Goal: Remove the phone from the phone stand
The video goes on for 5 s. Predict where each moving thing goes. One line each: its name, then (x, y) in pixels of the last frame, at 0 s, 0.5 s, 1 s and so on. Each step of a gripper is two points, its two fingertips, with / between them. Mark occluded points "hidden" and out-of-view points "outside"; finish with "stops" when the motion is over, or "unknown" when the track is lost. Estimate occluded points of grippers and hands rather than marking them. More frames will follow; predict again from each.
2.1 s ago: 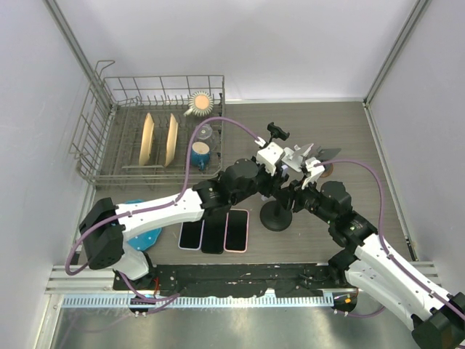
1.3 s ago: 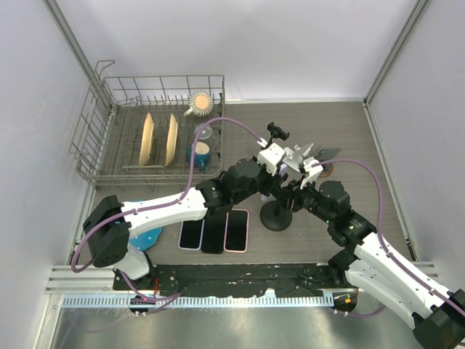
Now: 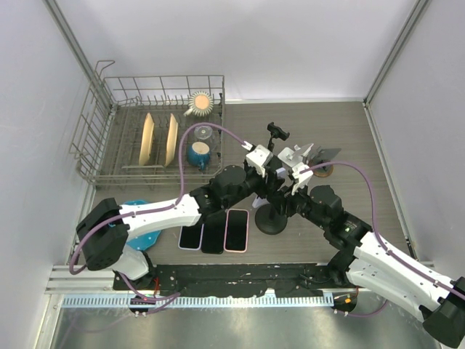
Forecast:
lavender phone: (268, 188) (268, 188) (269, 187) (272, 183) (272, 182) (267, 182) (239, 156) (238, 156) (216, 166) (182, 172) (187, 180)
black round-base phone stand: (272, 209) (272, 209) (272, 209) (273, 207) (274, 207) (270, 210) (268, 211) (269, 209) (284, 194) (295, 173) (292, 158)
robot's left gripper: (272, 169)/(284, 178) (270, 170)/(280, 177) (278, 176)/(280, 178) (286, 168)/(288, 170) (282, 164)/(284, 166) (272, 165)/(275, 166) (242, 137)/(245, 138) (243, 138)/(246, 139) (223, 148)/(227, 149) (187, 154)/(191, 156) (191, 160)/(194, 162)
robot's right gripper: (268, 198)/(275, 194) (268, 198)/(275, 194) (267, 198)/(274, 193) (271, 194)/(278, 189) (271, 193)/(278, 189) (265, 195)/(272, 190) (266, 200)/(273, 195) (272, 196)/(279, 193) (284, 184)/(293, 181) (301, 158)/(309, 158) (296, 140)/(304, 140)

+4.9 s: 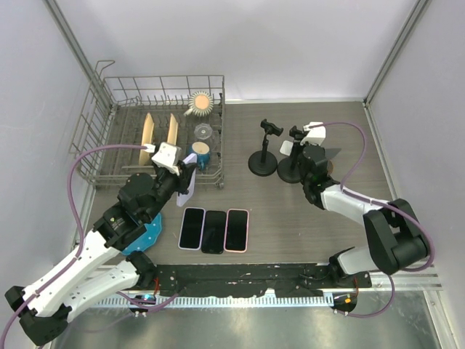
lavender phone: (187, 180) (186, 179) (186, 179) (188, 179) (187, 179) (188, 179) (204, 182) (242, 169) (266, 157) (255, 144) (274, 179)
robot's left gripper: (191, 161)/(194, 162) (188, 159)/(192, 160) (182, 160)/(186, 159) (181, 160)/(184, 159) (180, 160)/(183, 159) (175, 161)/(182, 158) (157, 155)/(181, 151) (154, 153)/(179, 153) (161, 152)/(186, 154) stops
robot's right gripper: (296, 141)/(305, 141) (293, 141)/(314, 141) (249, 168)/(270, 159) (193, 209)/(210, 190) (183, 195)/(197, 183) (193, 186)/(196, 185) (213, 191)/(216, 189) (252, 184)/(255, 183) (269, 169)/(273, 168) (254, 157)/(258, 156) (271, 194)/(273, 195)

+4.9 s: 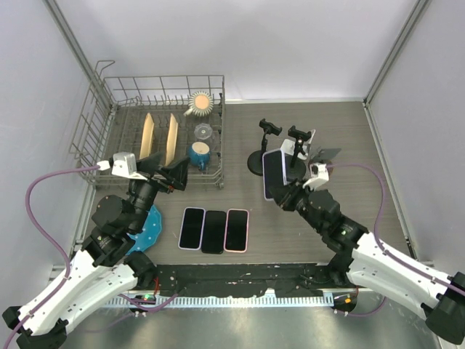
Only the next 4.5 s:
lavender phone: (274, 174) (272, 215) (260, 226) (260, 230) (258, 230) stops
robot's left gripper: (163, 152)/(189, 156) (165, 153)/(191, 156) (165, 153)/(191, 156) (166, 153)/(191, 156) (166, 153)/(191, 156) (166, 153)/(191, 156) (165, 153)/(190, 156) (150, 152)/(178, 152) (107, 158)/(135, 150) (87, 168)/(111, 157)
robot's right gripper: (270, 187)/(272, 188) (268, 227)/(270, 228) (254, 241)/(256, 242) (251, 242)/(264, 247) (261, 236)/(276, 240) (256, 231)/(270, 232) (255, 229)/(272, 230) (281, 170)/(306, 176) (347, 155)/(373, 171) (387, 176)/(408, 197)

